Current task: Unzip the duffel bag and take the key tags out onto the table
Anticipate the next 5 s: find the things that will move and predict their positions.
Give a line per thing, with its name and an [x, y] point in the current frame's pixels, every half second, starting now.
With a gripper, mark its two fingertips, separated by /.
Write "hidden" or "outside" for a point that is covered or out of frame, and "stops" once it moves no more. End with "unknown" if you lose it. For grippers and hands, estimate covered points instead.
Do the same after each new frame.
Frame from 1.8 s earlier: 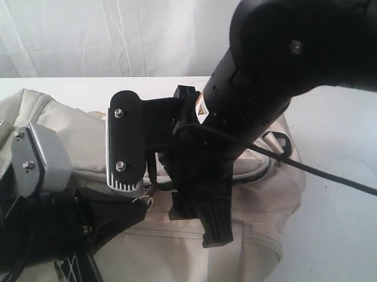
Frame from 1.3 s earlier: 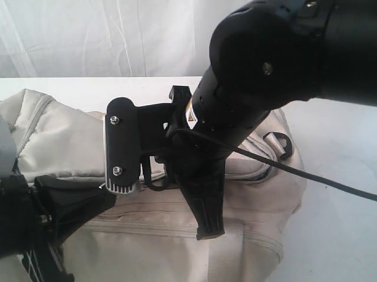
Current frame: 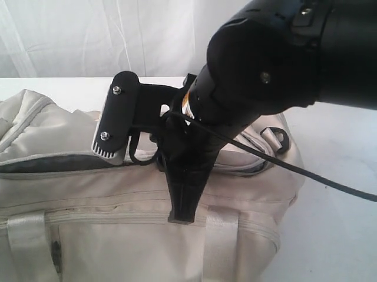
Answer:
cream duffel bag: [143, 189] [143, 189] [143, 189] [143, 189] [144, 189] [145, 188] [146, 188] [147, 187] [146, 184] [143, 180] [141, 176]
robot's left gripper: outside outside outside outside outside outside outside outside/[0, 75] outside [30, 56]/[35, 56] [8, 43]/[12, 43]
robot's right gripper: [167, 165]/[168, 160] [54, 175]/[74, 125] [3, 184]/[4, 180] [2, 184]/[3, 180] [0, 194]/[2, 190] [6, 180]/[7, 176] [36, 172]/[37, 168] [39, 177]/[40, 173] [36, 170]/[37, 167] [44, 161]/[44, 158] [44, 204]/[49, 184]

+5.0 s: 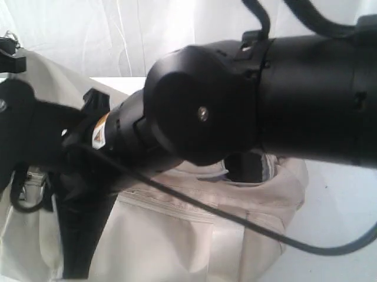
cream duffel bag: [141, 176] [138, 175] [137, 176] [137, 176] [137, 174] [137, 167] [137, 160] [137, 161] [138, 164] [138, 166] [138, 169]
robot's left gripper: [8, 43]/[12, 43] [9, 38]/[13, 39] [32, 41]/[36, 42] [35, 41]/[38, 41] [34, 42]/[38, 43] [13, 37]/[44, 45] outside/[33, 60] [7, 79]/[39, 85] [11, 99]/[42, 104] [11, 98]/[42, 104] [8, 98]/[40, 103]
robot's right gripper: [44, 204]/[49, 184] [11, 199]/[32, 159] [14, 193]/[34, 155] [108, 186]/[106, 163] [110, 141]/[110, 140] [131, 49]/[132, 48] outside outside [210, 5]/[211, 5] [219, 48]/[236, 63] outside

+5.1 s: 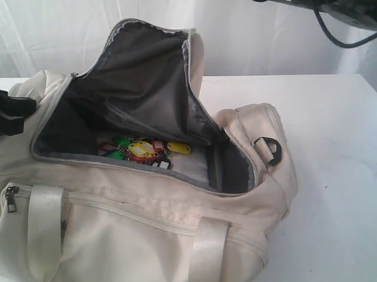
cream duffel bag: [138, 169] [138, 175] [138, 179] [138, 180] [137, 181] [137, 181] [137, 182] [137, 182] [137, 182] [137, 182] [129, 181]
ring of colourful key tags: [144, 150] [144, 150] [144, 150] [140, 150] [137, 150] [139, 134] [151, 93] [239, 76] [317, 108] [306, 178] [267, 191]
robot's left gripper: [6, 98]/[38, 103] [4, 98]/[36, 103] [4, 98]/[36, 103] [4, 98]/[36, 103] [4, 98]/[36, 103] [4, 98]/[36, 103] [3, 97]/[35, 102] [20, 100]/[50, 105] outside/[32, 72] outside outside
robot's right gripper: outside [189, 74]/[190, 74] [158, 100]/[165, 97] [145, 150]/[157, 146] [156, 154]/[173, 142] [149, 159]/[157, 148] [158, 64]/[164, 58] [262, 1]/outside [343, 69]/[351, 66] [317, 158]/[324, 157] [250, 160]/[255, 159]

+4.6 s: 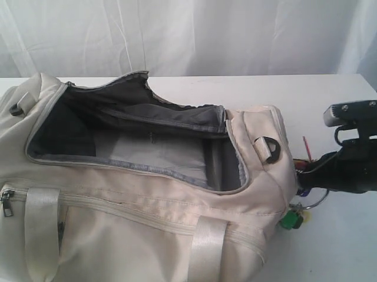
cream duffel bag: [137, 182] [127, 181] [120, 184] [119, 185] [120, 184] stops
ring of colourful key tags: [299, 193] [259, 191] [240, 187] [246, 186] [269, 188] [292, 190] [299, 201] [293, 193] [285, 189] stops
robot's right gripper: [304, 171]/[311, 170] [246, 159]/[251, 157] [205, 158]/[210, 156] [188, 154]/[193, 151] [247, 125]/[252, 123] [286, 150]/[292, 149] [290, 170]/[297, 169] [286, 159]/[293, 158] [286, 127]/[310, 124] [364, 84]/outside outside

